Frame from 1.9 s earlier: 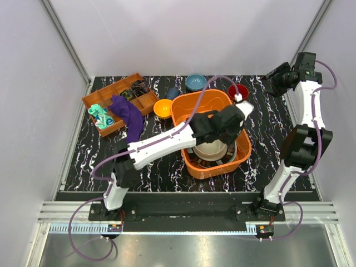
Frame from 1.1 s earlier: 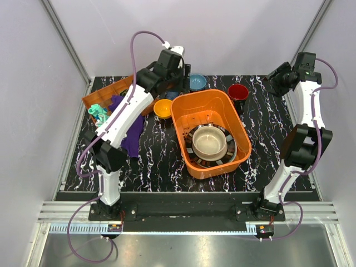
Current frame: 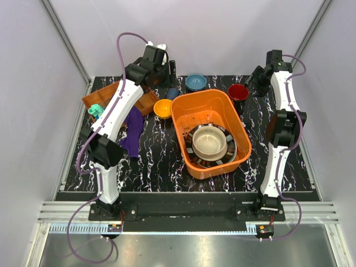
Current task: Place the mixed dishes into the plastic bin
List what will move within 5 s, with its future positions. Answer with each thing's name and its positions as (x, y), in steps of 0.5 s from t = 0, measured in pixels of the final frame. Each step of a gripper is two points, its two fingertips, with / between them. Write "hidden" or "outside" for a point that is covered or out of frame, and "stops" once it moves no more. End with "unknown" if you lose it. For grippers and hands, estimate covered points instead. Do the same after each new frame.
black patterned mug with red interior: (237, 97) (237, 97) (237, 97) (238, 96) (240, 93) (246, 81) (244, 70) (231, 71) (220, 84) (215, 96) (218, 104)
robot's left gripper: (164, 86)/(177, 85) (160, 87)/(173, 85) (160, 90)/(172, 88) (159, 93)/(172, 91) (158, 93)/(170, 91) (157, 95)/(170, 94) (158, 96)/(170, 94) (158, 98)/(171, 96) (160, 98)/(172, 95) (160, 100)/(173, 97) (161, 101)/(173, 98)
robot's right gripper: (244, 88)/(253, 96) (243, 94)/(249, 99) (244, 99)/(248, 102) (247, 101)/(247, 101) (250, 99)/(250, 99) (257, 87)/(257, 87) (258, 72)/(258, 72) (244, 76)/(244, 76) (227, 86)/(227, 86) (227, 93)/(227, 93) (230, 104)/(230, 104)

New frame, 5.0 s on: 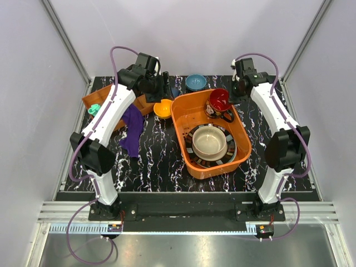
black patterned mug with red interior: (218, 104) (216, 107) (214, 109) stops
robot's left gripper: (161, 101)/(173, 98) (161, 102)/(174, 99) (161, 103)/(173, 101) (160, 104)/(172, 101) (158, 104)/(170, 101) (157, 104)/(169, 100) (157, 101)/(169, 96) (156, 97)/(168, 91) (158, 93)/(168, 88) (158, 102)/(167, 96) (153, 108)/(163, 103)
robot's right gripper: (230, 103)/(230, 103) (230, 104)/(230, 104) (225, 107)/(225, 107) (223, 108)/(223, 108) (222, 108)/(223, 108) (217, 97)/(222, 97) (214, 85)/(223, 86) (214, 63)/(224, 66) (210, 71)/(220, 75) (211, 74)/(220, 78) (210, 74)/(220, 79)

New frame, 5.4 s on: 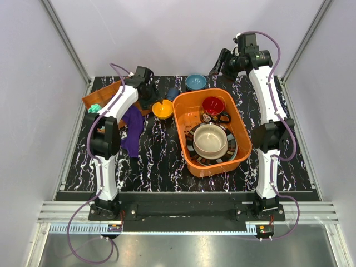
robot's left gripper: (151, 108)/(161, 103) (149, 112)/(159, 107) (147, 111)/(158, 106) (147, 99)/(158, 94) (161, 92)/(171, 87) (171, 90)/(181, 83) (168, 85)/(177, 74) (162, 90)/(171, 79) (144, 97)/(157, 89) (144, 108)/(157, 102) (143, 113)/(156, 108)
robot's right gripper: (210, 75)/(219, 79) (209, 76)/(218, 81) (214, 77)/(222, 83) (215, 78)/(222, 84) (215, 81)/(222, 87) (219, 73)/(226, 80) (215, 75)/(223, 84) (213, 78)/(220, 88) (213, 83)/(220, 93) (214, 80)/(222, 89) (226, 70)/(234, 79)

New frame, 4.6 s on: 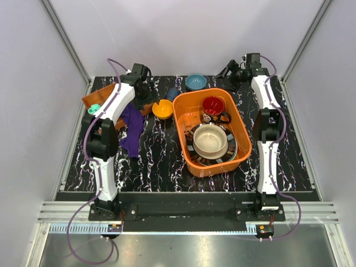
yellow bowl: (162, 109) (162, 109) (163, 109) (163, 110) (164, 111) (163, 107) (161, 97) (165, 88) (188, 93) (199, 115) (204, 124)
robot's left gripper: (144, 109)/(157, 104) (143, 113)/(156, 108) (148, 119)/(157, 115) (151, 116)/(156, 114) (154, 116)/(155, 116) (153, 114)/(153, 113) (150, 104)/(151, 104) (152, 91)/(153, 91) (180, 96)/(181, 96) (190, 115)/(191, 115) (193, 124)/(194, 124)
robot's right gripper: (215, 79)/(223, 88) (228, 68)/(236, 78) (230, 64)/(239, 74) (231, 70)/(241, 79) (235, 76)/(246, 84) (235, 75)/(246, 84) (235, 75)/(246, 84) (234, 78)/(245, 88) (234, 82)/(244, 93) (232, 89)/(242, 100) (232, 88)/(241, 99)

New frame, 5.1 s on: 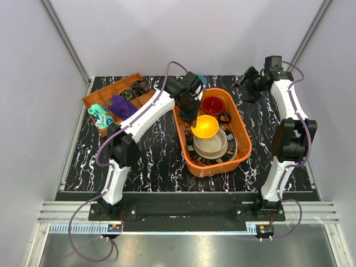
yellow bowl: (205, 127) (206, 133) (208, 133) (208, 134) (210, 135) stops
robot's left gripper: (194, 126)/(195, 126) (195, 132)/(196, 132) (198, 133)/(198, 133) (197, 133)/(199, 133) (197, 134)/(200, 135) (197, 138)/(202, 139) (192, 130)/(201, 131) (177, 102)/(190, 100) (157, 95)/(173, 88) (153, 97)/(169, 89) (158, 100)/(172, 92)
robot's right gripper: (232, 88)/(241, 99) (233, 87)/(242, 99) (232, 92)/(241, 104) (233, 93)/(242, 105) (233, 95)/(242, 107) (233, 95)/(242, 107) (233, 95)/(242, 107) (233, 93)/(242, 106) (235, 91)/(244, 104) (238, 81)/(249, 94) (237, 84)/(248, 96)

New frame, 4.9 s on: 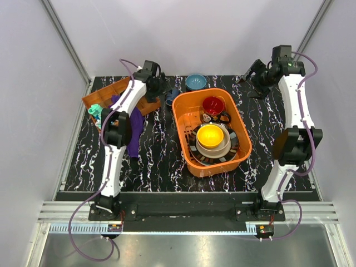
dark blue cup: (172, 96) (172, 96) (172, 96) (172, 96) (172, 96) (172, 96) (172, 96) (172, 96) (172, 96) (172, 95) (170, 88)
robot's left gripper: (156, 101)/(171, 93) (164, 96)/(177, 88) (168, 97)/(182, 91) (165, 100)/(179, 95) (164, 100)/(178, 94) (166, 98)/(179, 92) (168, 100)/(179, 94) (169, 99)/(179, 94) (169, 99)/(178, 94) (168, 99)/(177, 93) (167, 89)/(176, 83)
robot's right gripper: (237, 84)/(248, 96) (236, 87)/(247, 99) (236, 89)/(248, 100) (236, 89)/(247, 101) (236, 90)/(247, 102) (235, 91)/(247, 103) (235, 93)/(247, 105) (235, 94)/(247, 106) (235, 94)/(247, 106) (234, 94)/(245, 106) (233, 92)/(243, 104)

